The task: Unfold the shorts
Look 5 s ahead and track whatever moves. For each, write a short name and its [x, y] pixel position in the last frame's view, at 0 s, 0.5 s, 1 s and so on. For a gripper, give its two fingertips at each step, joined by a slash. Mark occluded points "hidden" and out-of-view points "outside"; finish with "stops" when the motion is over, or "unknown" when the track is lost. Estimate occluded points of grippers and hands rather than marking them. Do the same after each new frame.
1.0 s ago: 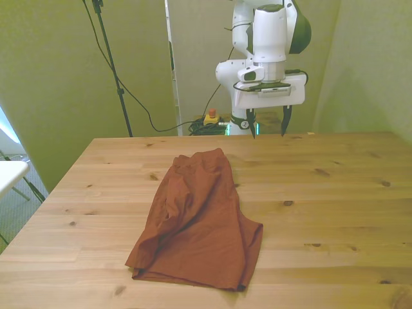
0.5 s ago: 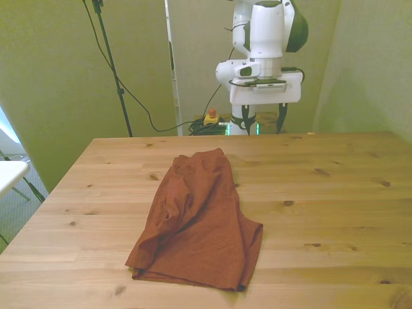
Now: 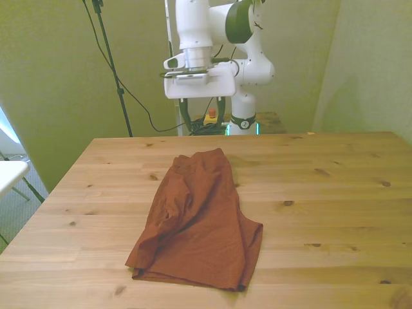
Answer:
rust-brown shorts: [199, 227] [199, 227] [199, 227] [199, 227] [199, 227] [199, 226] [199, 226] [203, 225] [220, 214] [229, 210] [230, 211]
gripper: [190, 130]/[216, 130] [174, 149]/[196, 147] [173, 160]/[193, 155] [180, 165]/[200, 158] [181, 163]/[194, 159] [183, 159]/[187, 157] [186, 154]/[186, 154] [235, 143]/[235, 143] [289, 140]/[289, 140] [300, 139]/[303, 137] [263, 152]/[282, 150]

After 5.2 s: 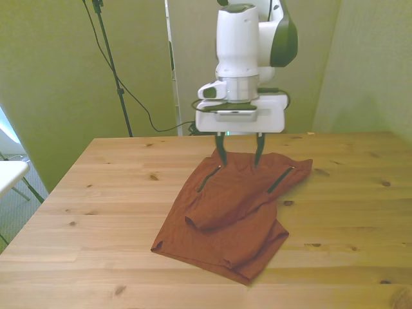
rust-brown shorts: [230, 211] [230, 211] [230, 211] [230, 211] [230, 211] [230, 211] [230, 211] [231, 211] [242, 213] [254, 216] [262, 218]
gripper: [223, 166]/[247, 168] [176, 184]/[201, 199] [180, 206]/[206, 222] [186, 213]/[212, 228] [187, 215]/[210, 228] [192, 217]/[205, 225] [203, 216]/[205, 217] [263, 182]/[263, 182] [310, 206]/[310, 206] [357, 225]/[357, 225] [379, 233]/[388, 234]

